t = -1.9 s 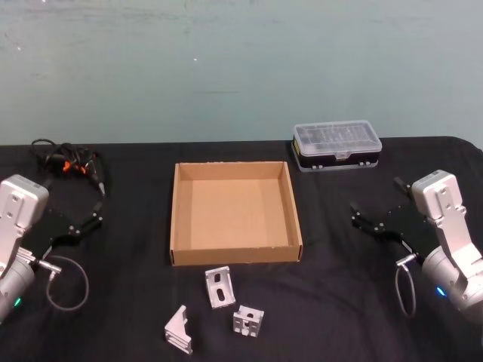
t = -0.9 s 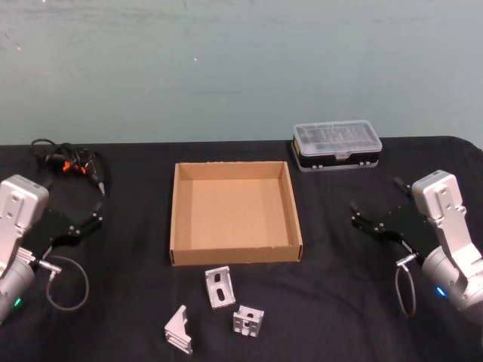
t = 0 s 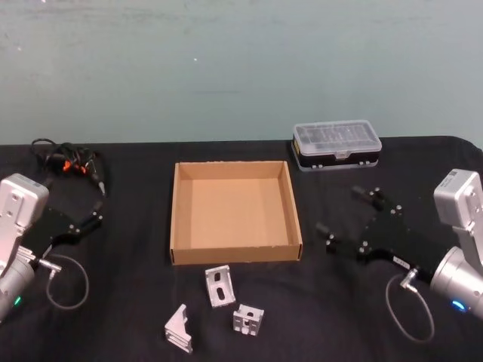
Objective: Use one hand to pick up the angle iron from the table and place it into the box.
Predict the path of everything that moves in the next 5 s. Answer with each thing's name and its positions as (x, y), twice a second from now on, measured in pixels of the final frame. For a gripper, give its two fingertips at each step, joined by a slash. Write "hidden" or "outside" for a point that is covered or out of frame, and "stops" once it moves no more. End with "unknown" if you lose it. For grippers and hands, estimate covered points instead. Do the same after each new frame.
silver angle bracket with holes: (248, 321) (248, 321) (248, 321) (248, 321) (248, 321) (248, 321) (247, 322) (247, 319) (249, 313) (255, 258) (254, 185)
robot's right gripper: (321, 225)/(355, 189) (281, 335)/(296, 279) (252, 346)/(274, 297) (241, 342)/(264, 295) (234, 343)/(259, 298) (227, 341)/(252, 297) (229, 337)/(250, 300) (235, 326)/(245, 310) (241, 321)/(244, 315) (247, 269)/(251, 264) (248, 177)/(252, 174)

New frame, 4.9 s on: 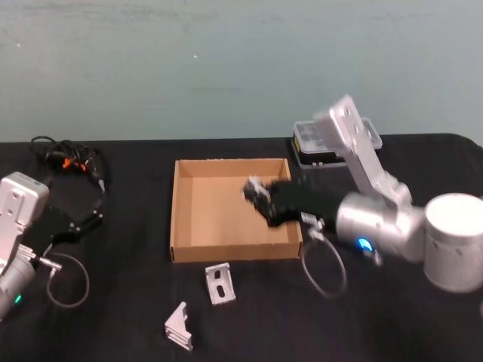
silver angle bracket with holes: (256, 189) (246, 169) (241, 177) (235, 186) (234, 195) (233, 204) stops
robot's right gripper: (248, 193)/(252, 189) (239, 170)/(243, 167) (230, 186)/(233, 183) (230, 186)/(233, 183) (222, 190)/(238, 177) (217, 189)/(247, 164) (231, 196)/(262, 168) (223, 265)/(249, 227) (212, 293)/(235, 251) (205, 298)/(230, 257) (199, 298)/(223, 259)

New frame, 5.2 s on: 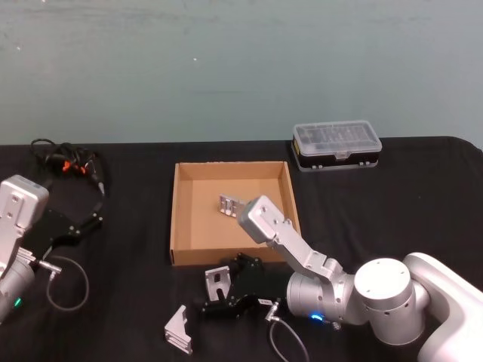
silver slotted angle bracket: (220, 287) (219, 283) (217, 280) (217, 276) (222, 264) (244, 213) (264, 185) (269, 195) (268, 202) (270, 210) (270, 210)
robot's right gripper: (198, 300)/(222, 260) (197, 299)/(221, 262) (201, 290)/(215, 269) (202, 290)/(215, 269) (200, 278)/(214, 257) (217, 210)/(234, 194) (249, 183)/(267, 172) (252, 198)/(270, 186) (251, 199)/(271, 186) (245, 204)/(277, 182) (240, 190)/(274, 169)

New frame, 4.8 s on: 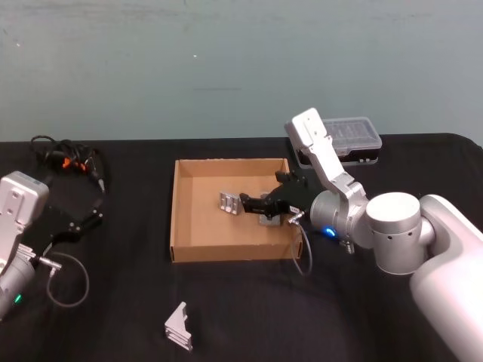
silver triangular angle bracket: (177, 330) (177, 330) (177, 330) (177, 330) (177, 330) (177, 330) (177, 328) (177, 326) (176, 310) (180, 262) (193, 212)
robot's right gripper: (243, 199)/(276, 177) (224, 205)/(257, 179) (192, 321)/(206, 272) (182, 346)/(192, 294) (172, 349)/(182, 297) (167, 348)/(177, 298) (167, 352)/(176, 303) (167, 345)/(174, 310) (167, 343)/(174, 307) (163, 280)/(176, 248) (181, 214)/(200, 191)

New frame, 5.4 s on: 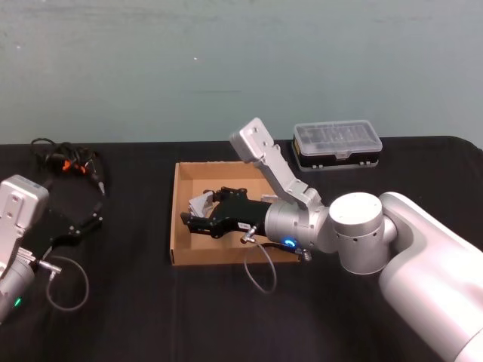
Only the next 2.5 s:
silver triangular angle bracket: (201, 207) (203, 206) (206, 213) (210, 220) (213, 227) (213, 227)
robot's right gripper: (185, 213)/(206, 193) (187, 213)/(208, 192) (184, 216)/(211, 189) (182, 217)/(212, 188) (200, 205)/(232, 177) (252, 210)/(290, 185)

